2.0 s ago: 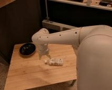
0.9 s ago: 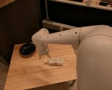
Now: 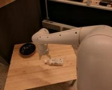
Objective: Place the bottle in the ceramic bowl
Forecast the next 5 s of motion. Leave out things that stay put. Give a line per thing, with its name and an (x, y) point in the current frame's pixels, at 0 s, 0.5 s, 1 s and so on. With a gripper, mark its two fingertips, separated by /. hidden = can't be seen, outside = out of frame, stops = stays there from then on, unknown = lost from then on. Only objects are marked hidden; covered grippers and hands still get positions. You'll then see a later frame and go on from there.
robot's right gripper: (39, 58)/(50, 57) (39, 58)/(50, 57) (39, 58)/(50, 57) (39, 58)/(50, 57) (40, 58)/(51, 57) (51, 50)/(62, 50) (55, 47)/(67, 47) (52, 48)/(63, 46) (52, 51)/(58, 44) (51, 52)/(57, 44) (49, 53)/(55, 44)

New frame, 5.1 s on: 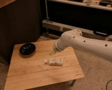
robot's right gripper: (49, 54)/(54, 45) (50, 61)/(53, 51) (51, 63)/(53, 52) (51, 63)/(53, 52) (54, 61)/(55, 50) (59, 55)/(59, 46) (59, 55)/(58, 46) (59, 60)/(58, 51) (58, 61)/(58, 52) (58, 63)/(57, 54) (59, 64)/(58, 55)

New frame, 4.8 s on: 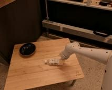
clear plastic bottle with white label: (54, 62) (54, 62) (54, 62) (53, 61) (49, 55) (45, 50) (38, 49) (32, 47) (28, 47) (28, 48) (30, 47)
robot's right gripper: (59, 64)/(58, 55) (59, 65)/(58, 56) (59, 65)/(59, 56) (58, 63)/(58, 58) (56, 57)/(56, 56) (50, 47)/(50, 46) (40, 40)/(40, 40) (36, 42)/(35, 42) (33, 45)/(33, 45) (33, 48)/(33, 43) (35, 50)/(35, 41)

